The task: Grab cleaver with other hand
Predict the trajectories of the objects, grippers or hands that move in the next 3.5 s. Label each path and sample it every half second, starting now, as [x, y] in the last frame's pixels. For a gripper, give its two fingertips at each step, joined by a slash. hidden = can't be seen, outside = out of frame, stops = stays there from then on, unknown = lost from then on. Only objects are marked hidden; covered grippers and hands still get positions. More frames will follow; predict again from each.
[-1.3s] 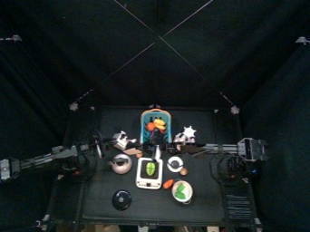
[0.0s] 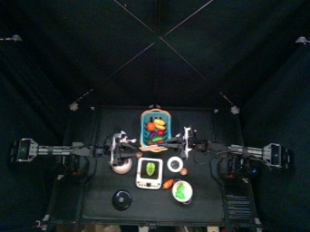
toy cleaver: [153, 148] [150, 148] [149, 150] [148, 153] [148, 155] [148, 156] [149, 158] [149, 159]
left gripper: [137, 154]/[137, 147] [141, 154]/[140, 145] [142, 152]/[142, 148] [142, 153]/[142, 152] [141, 155]/[141, 153] [142, 156]/[142, 154] [143, 158]/[143, 156] [143, 159]/[143, 157]
right gripper: [157, 146]/[156, 143] [154, 146]/[154, 143] [152, 147]/[151, 145] [151, 153]/[151, 150] [151, 156]/[151, 154] [152, 157]/[152, 154] [153, 159]/[153, 155] [154, 160]/[154, 157]

